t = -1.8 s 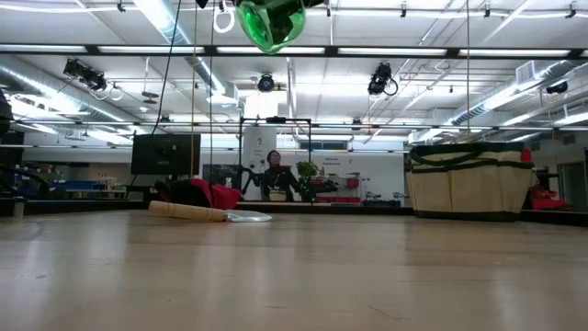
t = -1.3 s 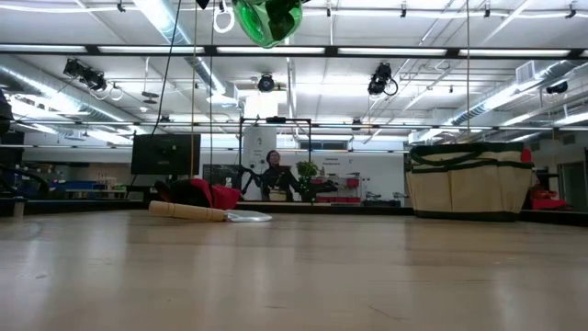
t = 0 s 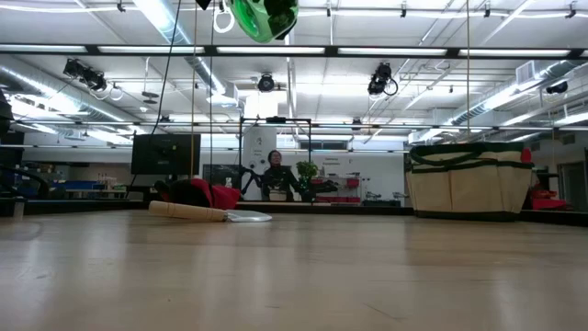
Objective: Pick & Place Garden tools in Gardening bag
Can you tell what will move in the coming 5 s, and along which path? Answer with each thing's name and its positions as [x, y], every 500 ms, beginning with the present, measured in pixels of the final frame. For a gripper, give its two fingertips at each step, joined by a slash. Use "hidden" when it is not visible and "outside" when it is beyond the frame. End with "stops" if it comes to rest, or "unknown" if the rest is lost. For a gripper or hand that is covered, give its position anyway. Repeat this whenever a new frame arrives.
green spray bottle: [263, 10] [262, 8] [259, 6] [259, 6] [258, 5] [265, 10] [277, 20] [277, 20] [280, 22] [290, 38] [307, 49]
robot's left gripper: outside outside outside outside outside outside outside outside outside [285, 3]/outside outside
robot's right gripper: outside outside outside outside outside outside outside outside outside outside outside/[315, 1]

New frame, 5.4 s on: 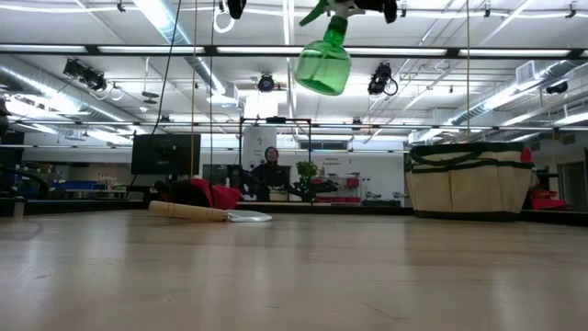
green spray bottle: [326, 49] [358, 57] [389, 66] [421, 74] [440, 94] [450, 114] [444, 132] [434, 149] [435, 156] [437, 154] [439, 151]
beige and green gardening bag: [469, 180] [469, 180] [469, 180] [469, 180] [469, 180] [469, 180] [467, 180] [464, 180] [461, 180] [459, 180] [456, 180]
robot's right gripper: outside/[338, 3] outside [394, 8]/[396, 11] [415, 39]/[418, 40] [430, 60]/[434, 60] [436, 84]/[440, 83] [431, 99]/[434, 99] [421, 117]/[424, 117] [425, 128]/[429, 128] [424, 118]/[429, 118] [430, 115]/[434, 116]

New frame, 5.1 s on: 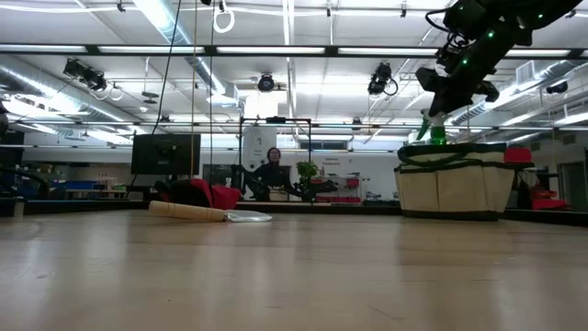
green spray bottle: [439, 151] [432, 157] [431, 162] [433, 167] stops
robot's right gripper: [429, 115]/[433, 116] [417, 124]/[420, 125] [416, 123]/[419, 123] [408, 118]/[422, 121] [406, 109]/[421, 114] [412, 111]/[428, 117] [432, 118]/[443, 121] [449, 131]/[450, 131] [456, 148]/[456, 148] [447, 155]/[447, 155] [437, 149]/[437, 149]

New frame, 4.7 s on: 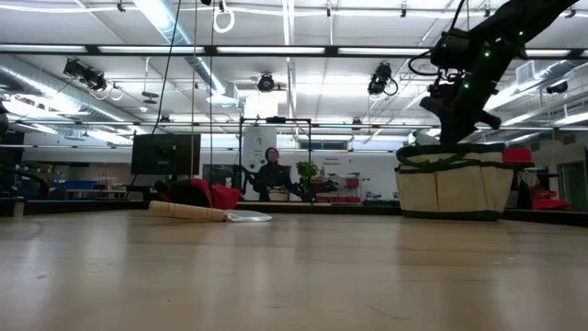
beige and green gardening bag: [456, 180] [456, 180] [456, 180] [456, 180] [456, 180] [456, 180] [454, 180] [449, 180] [443, 180] stops
robot's right gripper: [439, 151]/[439, 151] [436, 149]/[436, 149] [453, 158]/[453, 158] [433, 150]/[433, 150] [431, 147]/[431, 147] [439, 146]/[439, 146] [439, 156]/[439, 156] [424, 159]/[424, 159] [420, 156]/[420, 156] [419, 143]/[419, 143] [419, 114]/[419, 114]

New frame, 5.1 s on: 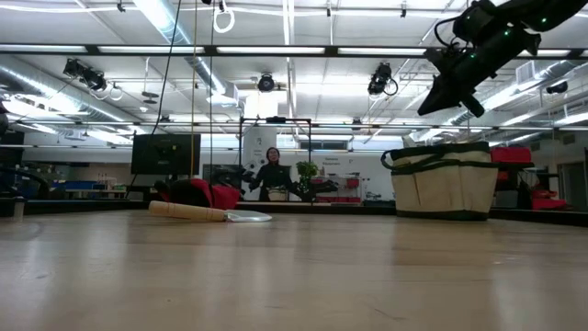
robot's right gripper: [417, 112]/[417, 112] [409, 104]/[409, 104] [405, 76]/[405, 76] [406, 66]/[406, 66] [378, 84]/[378, 85] [379, 103]/[393, 107] [391, 129]/[409, 129] [399, 147]/[413, 146] [410, 149]/[414, 149] [410, 143]/[414, 143] [408, 134]/[411, 134]

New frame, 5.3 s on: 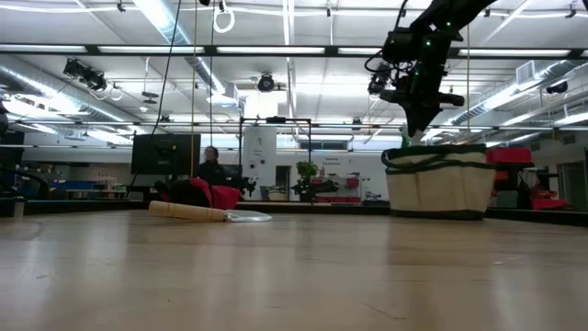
robot's left gripper: outside outside outside outside outside outside outside outside outside [240, 3]/[241, 2] [232, 13]/[232, 12]
robot's right gripper: [412, 136]/[416, 136] [402, 135]/[416, 136] [403, 107]/[418, 110] [399, 77]/[412, 81] [389, 43]/[401, 53] [390, 17]/[398, 30] outside outside outside outside outside

